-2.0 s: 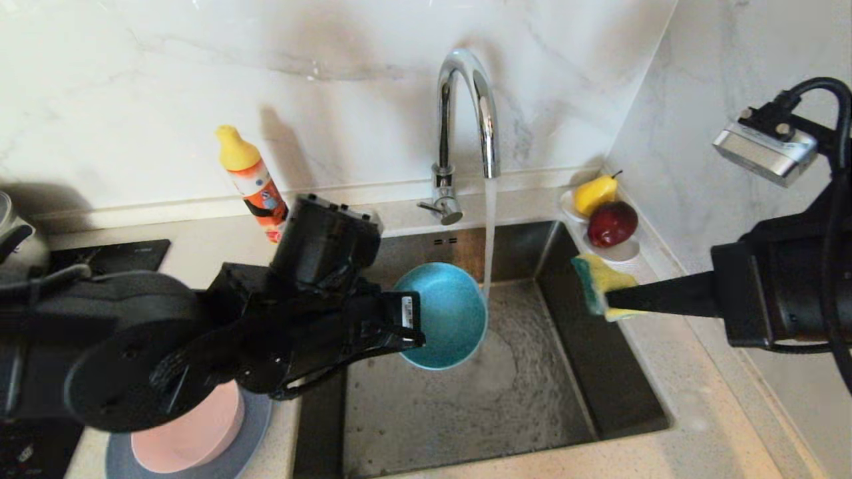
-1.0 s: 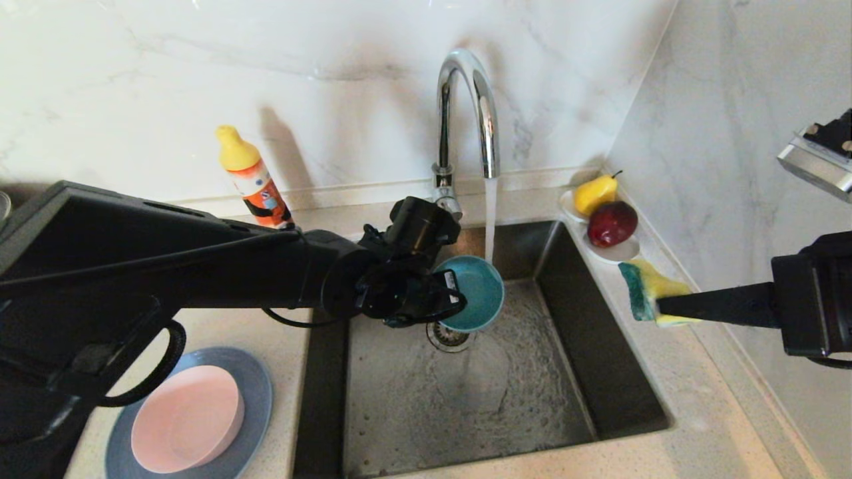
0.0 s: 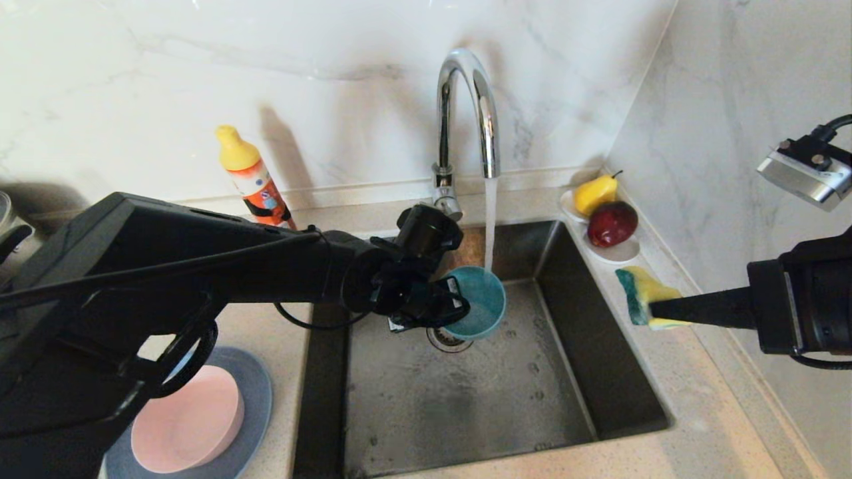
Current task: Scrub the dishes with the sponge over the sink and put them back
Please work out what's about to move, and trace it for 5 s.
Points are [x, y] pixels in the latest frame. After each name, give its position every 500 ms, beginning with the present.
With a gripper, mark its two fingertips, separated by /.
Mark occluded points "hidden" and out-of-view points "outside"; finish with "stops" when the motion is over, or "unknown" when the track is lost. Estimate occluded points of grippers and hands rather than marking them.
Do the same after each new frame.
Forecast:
blue bowl: [470, 303] [457, 292] [428, 244] [403, 188] [383, 134] [366, 122] [349, 109] [307, 208] [190, 231] [143, 262] [155, 283]
yellow and green sponge: [650, 297] [654, 306] [651, 311] [647, 316] [646, 323] [646, 321] [646, 319] [650, 322] [653, 327] [655, 337] [651, 339]
robot's left gripper: [438, 311]/[439, 311] [429, 311]/[430, 311] [395, 244]/[396, 244] [366, 181]/[368, 181] [348, 136]/[350, 135] [316, 96]/[317, 95] [317, 117]/[318, 116] [284, 210]/[285, 210] [141, 257]/[143, 256] [110, 299]/[111, 298] [128, 315]/[129, 314]
robot's right gripper: [658, 308]/[659, 308] [663, 312]/[664, 312] [656, 318]/[657, 318] [660, 332]/[661, 332] [656, 334]/[657, 334] [652, 329]/[653, 329] [656, 329]/[657, 329] [660, 330]/[661, 330] [662, 340]/[663, 340] [663, 348]/[663, 348] [660, 351]/[661, 351]

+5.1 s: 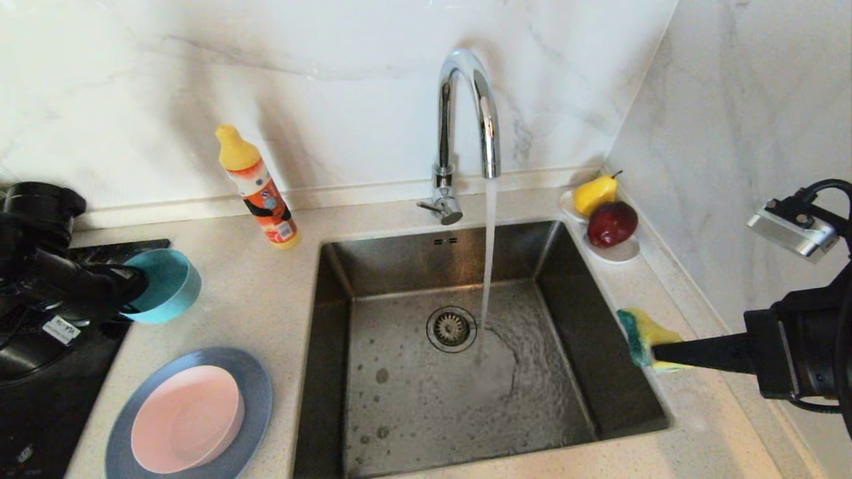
pink bowl: [188, 419] [188, 419] [188, 419] [188, 419] [188, 419] [188, 419] [188, 419] [184, 417] [176, 413] [170, 412] [165, 399]
blue plate: [189, 423] [189, 423] [189, 423] [189, 423] [189, 423] [189, 423] [189, 423] [185, 421] [177, 419] [172, 418] [169, 418]
yellow and green sponge: [651, 339] [652, 339] [653, 344] [653, 350] [654, 354] [654, 354] [654, 356] [652, 359] [646, 358] stops
robot's left gripper: [131, 318]/[132, 317] [135, 327]/[146, 316] [94, 309]/[133, 269] [86, 305]/[89, 303] [97, 411]/[104, 407] [95, 446]/[154, 412] [118, 452]/[191, 409] [128, 444]/[203, 399] [115, 433]/[193, 387] [103, 436]/[183, 388] [128, 432]/[178, 400]
robot's right gripper: [660, 350]/[661, 350] [661, 350]/[662, 350] [662, 355]/[663, 355] [661, 363]/[662, 363] [661, 366]/[662, 367] [662, 374]/[663, 374] [663, 367]/[664, 367] [660, 370]/[661, 370] stops

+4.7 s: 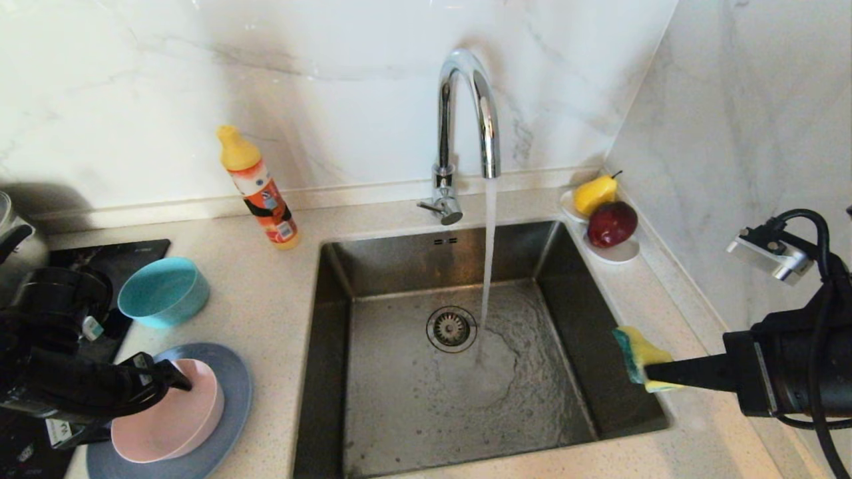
pink bowl: [168, 411] [163, 389] [158, 366] [153, 336] [199, 298] [325, 301] [419, 301] [460, 293] [481, 289] [474, 287] [446, 270]
yellow and green sponge: [644, 358] [645, 360] [645, 362] [646, 364] [647, 359] [646, 351] [655, 352] [671, 353] [681, 356] stops
robot's left gripper: [109, 437]/[187, 388] [137, 426]/[170, 405] [143, 414]/[144, 413] [113, 365]/[114, 364] [161, 317]/[162, 316] [302, 312]/[303, 312] [399, 312]/[400, 311] [439, 306]/[440, 305] [449, 302]/[450, 302] [448, 305]/[449, 305] [400, 285]/[401, 285]
robot's right gripper: [653, 370]/[654, 370] [656, 372]/[657, 372] [657, 372]/[657, 372] [654, 377]/[655, 377] [656, 371]/[657, 371] [652, 365]/[653, 365] [667, 365]/[668, 365] [686, 365]/[687, 365] [691, 371]/[692, 371] stops

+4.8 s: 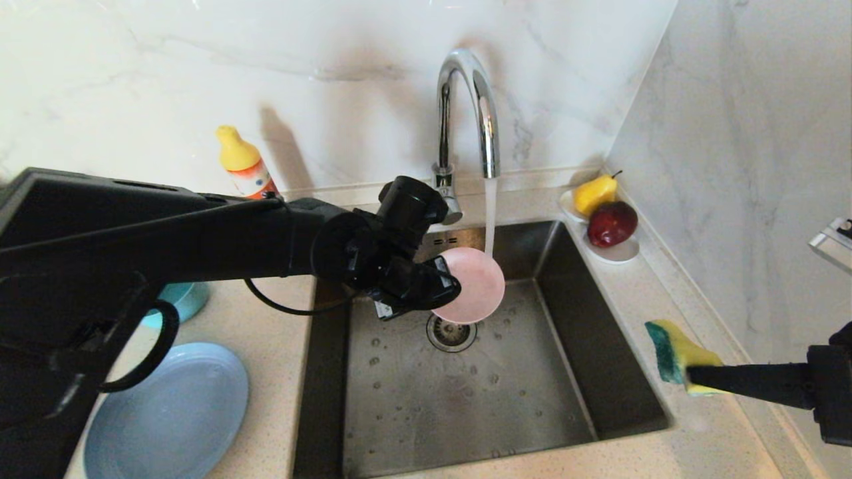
pink bowl: [465, 285] [419, 249] [374, 213] [344, 164] [338, 169] [356, 261] [363, 334] [396, 331] [409, 327] [397, 339] [398, 349]
yellow and green sponge: [683, 355] [682, 360] [682, 365] [678, 368] [676, 368] [661, 362] [612, 359] [543, 366] [466, 379] [433, 369] [415, 349]
robot's left gripper: [430, 299]/[431, 299] [366, 269]/[367, 269] [337, 215]/[338, 215] [307, 159]/[308, 159] [300, 151]/[300, 151] [324, 262]/[325, 262] [324, 329]/[325, 329] [354, 321]/[355, 321] [364, 318]/[365, 318] [353, 327]/[354, 327] [356, 336]/[357, 336]
robot's right gripper: [694, 371]/[695, 371] [694, 377]/[695, 377] [691, 380]/[692, 380] [685, 382]/[686, 382] [689, 381]/[690, 381] [677, 383]/[678, 383] [632, 377]/[632, 377] [552, 381]/[553, 381] [473, 392]/[474, 391] [437, 378]/[438, 377] [415, 355]/[416, 355]

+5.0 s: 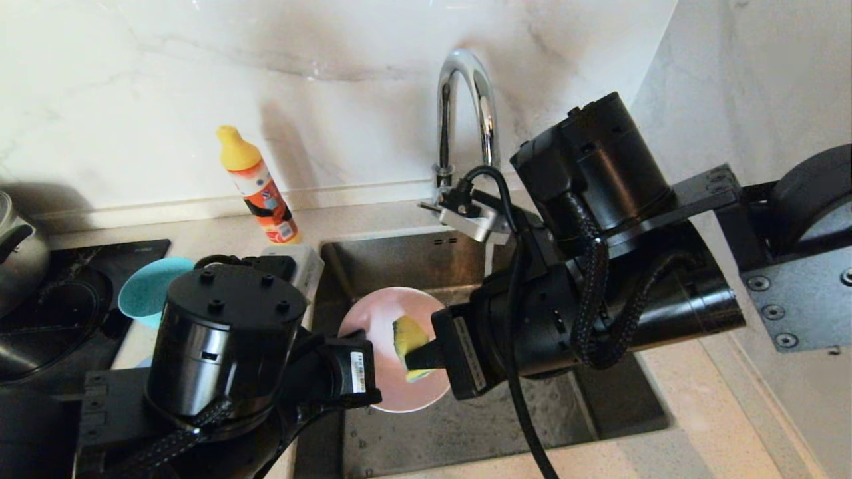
pink bowl: [398, 349] [397, 348] [396, 348] [396, 346] [398, 341] [399, 337] [395, 331] [391, 324] [393, 319] [394, 317] [410, 319]
yellow and green sponge: [415, 349] [422, 347] [429, 346] [432, 342] [424, 333] [417, 324] [425, 339] [430, 355] [398, 367] [443, 306] [519, 294]
robot's left gripper: [356, 336]/[357, 336] [357, 342]/[358, 342] [355, 340]/[356, 340] [355, 328]/[356, 328] [357, 325]/[358, 325] [356, 325]/[357, 325] [352, 322]/[353, 322] [348, 315]/[350, 315] [350, 311]/[351, 311] [351, 311]/[352, 311] [352, 304]/[354, 304]
robot's right gripper: [415, 355]/[416, 355] [415, 332]/[417, 332] [441, 339]/[442, 339] [441, 376]/[443, 376] [399, 381]/[400, 381] [420, 328]/[421, 327] [465, 330]/[466, 330] [446, 377]/[448, 377] [408, 385]/[410, 385] [469, 302]/[470, 302] [518, 307]/[519, 307]

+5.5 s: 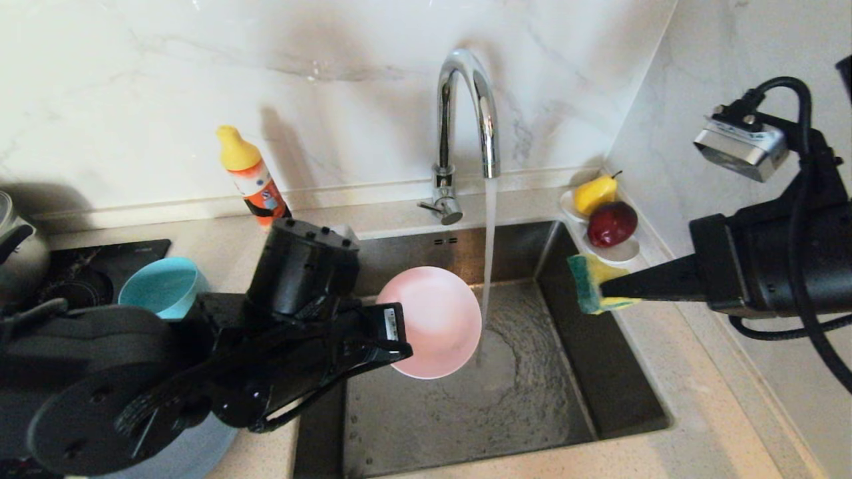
pink bowl: [427, 322] [445, 304] [465, 280] [473, 285] [453, 290] [429, 293] [386, 272] [359, 220] [339, 209] [319, 198] [304, 190]
yellow and green sponge: [602, 285] [662, 274] [672, 278] [676, 278] [675, 290] [673, 304] [662, 322] [646, 328] [646, 334] [647, 340] [647, 345]
robot's left gripper: [387, 319]/[388, 319] [409, 316]/[410, 315] [432, 296]/[432, 295] [441, 300]/[442, 300] [434, 309]/[435, 308] [389, 302]/[390, 302] [351, 274]/[352, 274] [323, 209]/[324, 209] [303, 184]/[305, 183] [295, 189]/[297, 188] [245, 189]/[246, 189]
robot's right gripper: [610, 289]/[611, 289] [670, 280]/[671, 281] [679, 283]/[680, 283] [683, 283]/[684, 284] [686, 286]/[687, 287] [681, 314]/[682, 314] [670, 329]/[671, 329] [653, 340]/[654, 340] [647, 350]/[648, 350] [647, 349]/[648, 350] [659, 361]/[659, 361]

